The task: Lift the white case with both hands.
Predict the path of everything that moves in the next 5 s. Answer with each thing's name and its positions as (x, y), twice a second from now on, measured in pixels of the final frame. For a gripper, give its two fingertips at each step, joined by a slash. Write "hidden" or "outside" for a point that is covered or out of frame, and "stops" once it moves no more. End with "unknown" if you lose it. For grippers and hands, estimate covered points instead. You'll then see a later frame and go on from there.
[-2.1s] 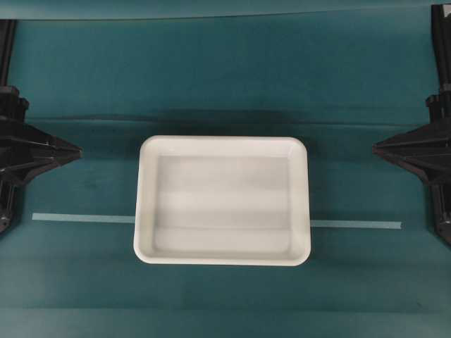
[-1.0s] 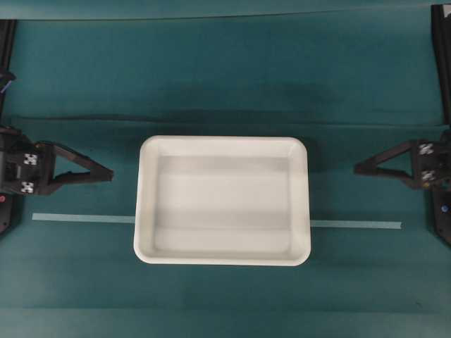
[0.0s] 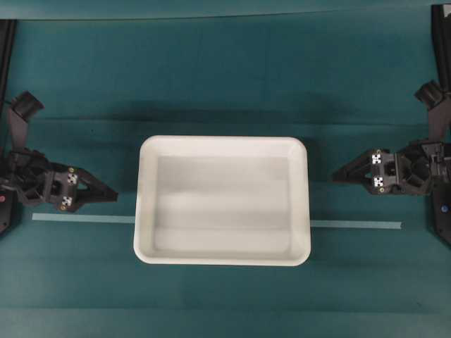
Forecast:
white plastic case: (223, 201) (223, 201) (223, 201) (223, 201) (223, 201) (223, 201) (221, 198) (220, 195) (220, 193) (223, 192) (223, 177)
robot's left gripper: (106, 190)/(122, 195) (121, 189)/(137, 194) (133, 188)/(151, 194) (141, 185)/(159, 191) (141, 185)/(159, 191) (148, 188)/(153, 189) (146, 190)/(149, 191) (144, 187)/(147, 187) (137, 179)/(140, 179) (140, 177)/(143, 177) (128, 165)/(130, 164)
robot's right gripper: (330, 176)/(348, 176) (325, 178)/(342, 181) (309, 185)/(328, 187) (290, 187)/(310, 189) (286, 187)/(305, 190) (291, 194)/(297, 195) (290, 193)/(296, 194) (292, 191)/(297, 193) (298, 185)/(304, 188) (301, 187)/(307, 190) (310, 163)/(315, 166)

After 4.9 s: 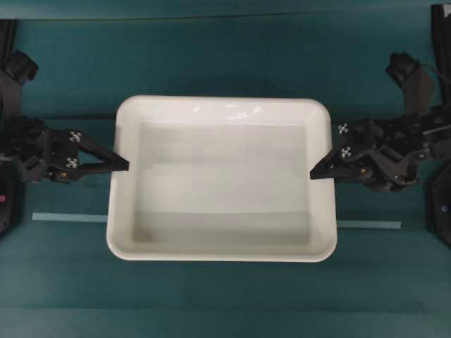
white plastic case: (223, 179) (225, 167) (227, 153) (228, 145) (227, 154) (226, 164) (226, 173) (225, 183) (225, 189) (226, 195) (226, 196)
robot's left gripper: (130, 167)/(132, 167) (124, 157)/(126, 156) (122, 142)/(123, 140) (120, 135)/(121, 133) (120, 135)/(121, 133) (135, 152)/(137, 151) (132, 161)/(134, 160) (142, 172)/(145, 171) (140, 179)/(143, 179) (144, 186)/(147, 185) (145, 186)/(148, 186)
robot's right gripper: (309, 168)/(314, 171) (320, 152)/(325, 156) (328, 135)/(332, 140) (334, 126)/(338, 131) (335, 127)/(339, 132) (322, 159)/(327, 163) (313, 168)/(319, 171) (302, 177)/(307, 178) (298, 187)/(304, 188) (297, 190)/(304, 191) (297, 191)/(303, 192)

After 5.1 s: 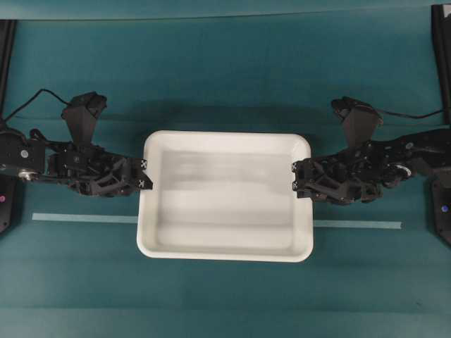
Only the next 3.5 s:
robot's left gripper: (145, 185)/(148, 185) (146, 186)/(150, 186) (135, 188)/(167, 188) (131, 163)/(151, 166) (107, 140)/(112, 154) (82, 114)/(74, 152) (63, 100)/(51, 154) (63, 100)/(51, 155)
robot's right gripper: (297, 191)/(303, 192) (283, 188)/(315, 192) (287, 187)/(319, 192) (304, 170)/(330, 176) (319, 144)/(329, 134) (356, 151)/(355, 106) (386, 164)/(380, 107) (384, 166)/(380, 106)

